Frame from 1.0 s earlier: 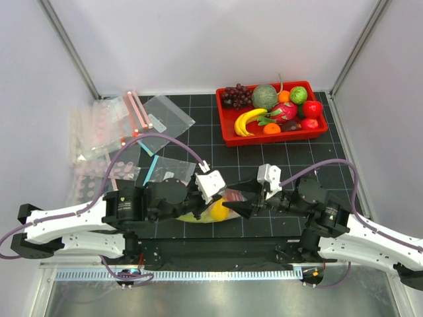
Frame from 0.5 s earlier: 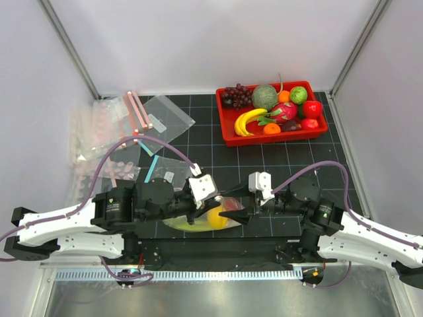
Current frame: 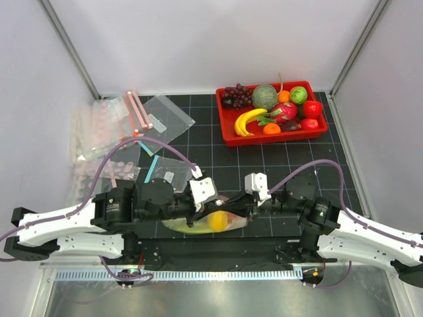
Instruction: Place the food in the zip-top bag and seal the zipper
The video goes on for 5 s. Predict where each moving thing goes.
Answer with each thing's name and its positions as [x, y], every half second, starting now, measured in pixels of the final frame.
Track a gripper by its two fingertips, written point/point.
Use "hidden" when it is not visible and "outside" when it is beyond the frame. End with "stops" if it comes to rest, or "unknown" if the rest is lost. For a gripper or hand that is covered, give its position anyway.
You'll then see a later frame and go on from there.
clear zip-top bag with pink zipper: [206, 214] [207, 215] [206, 215] [214, 220] [227, 217] [243, 199] [256, 187] [245, 181] [242, 174] [240, 168] [238, 163]
yellow lemon: [217, 220] [217, 221] [218, 221] [221, 225] [233, 222] [252, 203] [261, 193] [255, 192] [254, 180] [253, 167] [252, 157]
green celery stalk: [190, 225] [190, 225] [190, 225] [196, 229] [210, 227] [232, 217] [242, 202] [235, 197] [237, 188] [239, 179] [241, 172]
red fruit: [231, 215] [231, 217] [230, 215] [236, 222] [246, 217] [259, 193] [266, 185] [264, 191] [262, 185] [260, 179] [258, 173]
robot's left gripper: [220, 207]/[221, 207] [217, 196]/[222, 211] [222, 203]/[222, 204] [222, 204]/[222, 205] [227, 203]/[227, 204] [222, 191]/[222, 192] [218, 183]/[218, 183] [201, 158]/[201, 158] [183, 153]/[206, 159] [166, 155]/[192, 157] [159, 154]/[186, 153]
robot's right gripper: [217, 208]/[217, 207] [217, 208]/[217, 208] [217, 215]/[217, 203] [219, 209]/[219, 209] [234, 202]/[234, 202] [270, 168]/[270, 168] [291, 161]/[291, 161] [274, 154]/[274, 154] [273, 152]/[296, 154] [269, 145]/[294, 153] [272, 143]/[297, 154]

